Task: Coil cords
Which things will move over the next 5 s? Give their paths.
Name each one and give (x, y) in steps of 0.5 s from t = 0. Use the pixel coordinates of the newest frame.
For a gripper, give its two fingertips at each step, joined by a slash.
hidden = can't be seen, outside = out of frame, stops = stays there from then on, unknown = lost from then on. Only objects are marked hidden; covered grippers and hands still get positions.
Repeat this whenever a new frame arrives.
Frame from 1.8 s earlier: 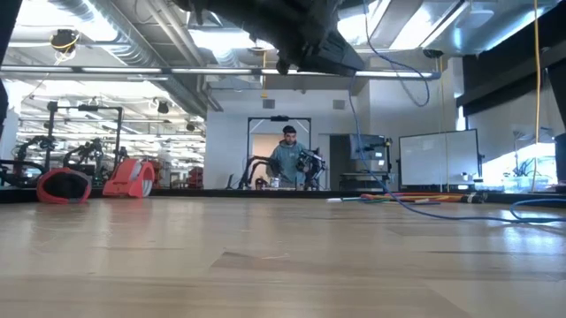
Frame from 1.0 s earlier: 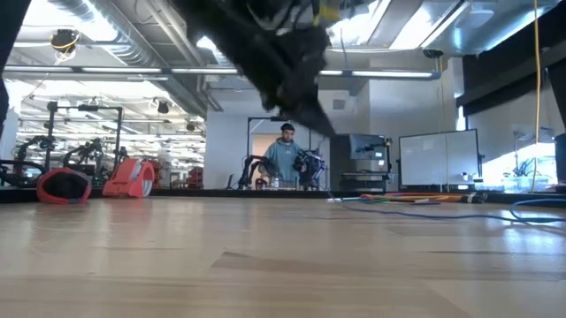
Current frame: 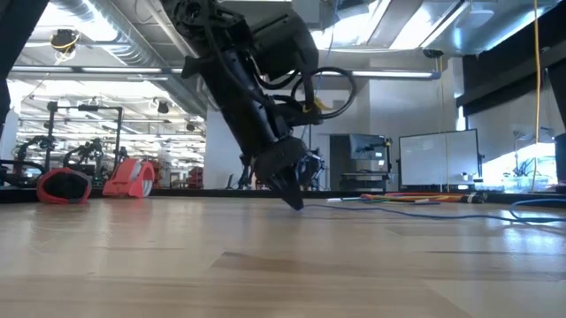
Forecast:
blue cord: (371, 205) (349, 190) (345, 190) (371, 190) (385, 194) (392, 196) (391, 196) (372, 193) (353, 190) stops
black cord spool: hidden hidden hidden hidden hidden (350, 0) (350, 0) (347, 0) (345, 37) (334, 42) (322, 37)
robot's left gripper: (295, 203)/(298, 208) (265, 151)/(267, 154) (303, 68)/(305, 64) (341, 5)/outside (351, 8)/outside (368, 38)/(376, 26) (379, 58)/(386, 51) (336, 85)/(337, 85) (291, 47)/(291, 47) (311, 21)/(311, 20) (353, 36)/(353, 36)
robot's right gripper: outside outside outside outside outside outside outside outside (358, 26)/(357, 26) (343, 58)/(343, 58) (333, 53)/(333, 53)

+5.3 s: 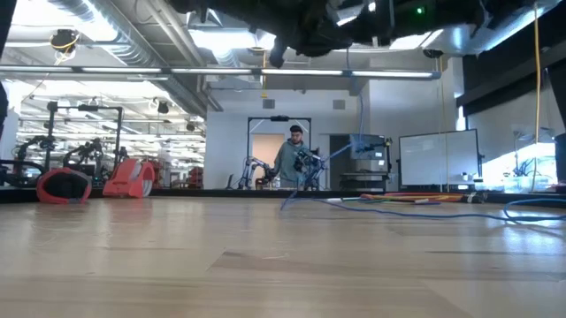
blue cord: (358, 193) (358, 190) (359, 190) (360, 190) (361, 190) (360, 190) (358, 190) (356, 192) (359, 190) (366, 189) (371, 189)
black cord spool: (315, 34) (314, 9) hidden hidden hidden hidden hidden hidden (340, 46) (310, 54) (314, 9)
robot's left gripper: (353, 45)/(353, 44) (353, 47)/(354, 46) (351, 58)/(352, 58) (328, 74)/(335, 69) (344, 20)/(352, 12) (350, 33)/(359, 26) (345, 55)/(345, 54) (296, 68)/(296, 68) (288, 42)/(288, 42) (321, 19)/(322, 19) (334, 24)/(335, 24)
robot's right gripper: (329, 32)/(329, 32) outside outside outside outside outside outside outside (348, 42)/(348, 42) (313, 47)/(313, 47) outside

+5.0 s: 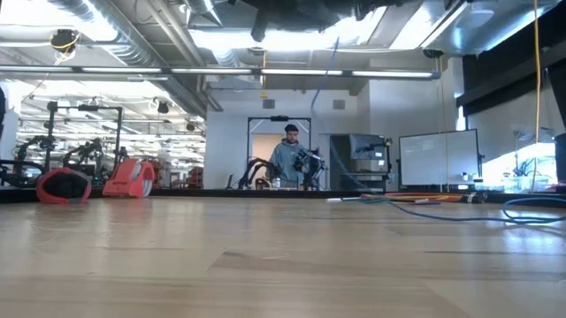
blue cord: (371, 189) (408, 181) (444, 174) (432, 182) (419, 186) (397, 190) (393, 193) (389, 196) (401, 183) (413, 170) (410, 176)
robot's left gripper: (334, 24)/(335, 24) (336, 19)/(336, 19) (337, 20)/(337, 19) (335, 26)/(335, 26) (303, 26)/(303, 26) outside outside (312, 4)/(312, 4) outside stops
robot's right gripper: outside outside outside outside outside outside (308, 19)/(308, 19) outside outside outside outside

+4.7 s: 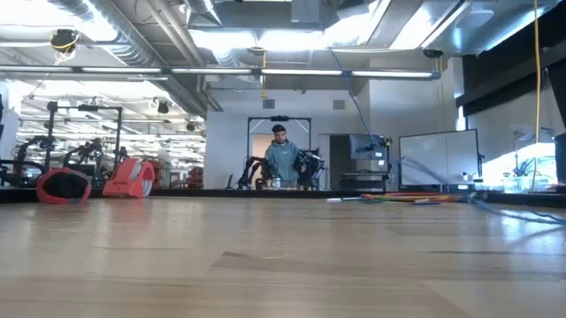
blue cord: (416, 168) (406, 182) (390, 192) (352, 188) (342, 186) (348, 179) (351, 171) (338, 169) (320, 171) (305, 173) (305, 178)
black cord spool: hidden hidden hidden (320, 19) (287, 24) (267, 12) hidden hidden hidden hidden hidden
robot's left gripper: outside outside (290, 21)/(291, 21) (265, 10)/(265, 10) (274, 13)/(275, 13) (289, 5)/(289, 5) outside outside outside (302, 12)/(302, 12) (299, 6)/(299, 6)
robot's right gripper: outside outside outside outside (291, 13)/(291, 12) outside outside outside outside outside outside

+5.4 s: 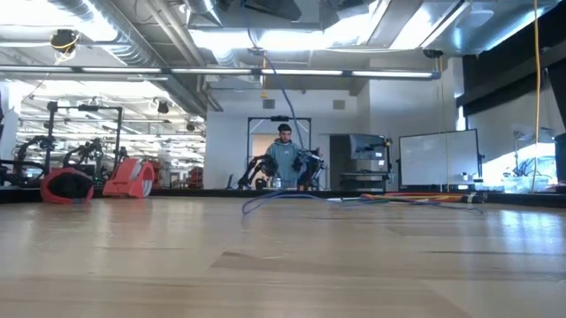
blue cord: (305, 181) (302, 183) (292, 187) (292, 177) stops
robot's left gripper: (298, 11)/(298, 11) (287, 42)/(287, 42) (271, 62)/(274, 55) (341, 17)/(348, 11) (358, 40)/(364, 33) (356, 43)/(362, 35) (355, 29)/(361, 19) (355, 28)/(361, 19) (356, 27)/(362, 16) (354, 50)/(361, 41) (354, 55)/(355, 54)

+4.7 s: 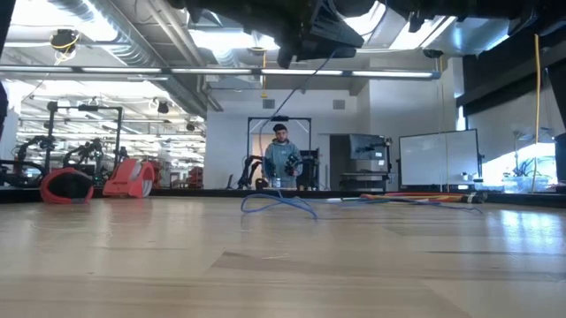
blue cord: (292, 177) (290, 177) (292, 184) (301, 178) (305, 181) (310, 184) (314, 181) (332, 185) (334, 184) (333, 181) (333, 178)
black cord spool: (354, 3) (353, 2) (353, 4) (336, 34) (322, 28) (309, 22) (308, 11) (314, 0) hidden hidden hidden
robot's left gripper: (355, 50)/(361, 42) (342, 73)/(342, 73) (290, 36)/(290, 36) outside outside (353, 16)/(353, 15) (351, 26)/(351, 26) (344, 64)/(344, 64) (326, 43)/(333, 34) outside outside
robot's right gripper: outside outside outside (350, 26)/(350, 26) (333, 53)/(333, 53) (324, 20)/(324, 21) (322, 0)/(322, 1) outside outside outside outside

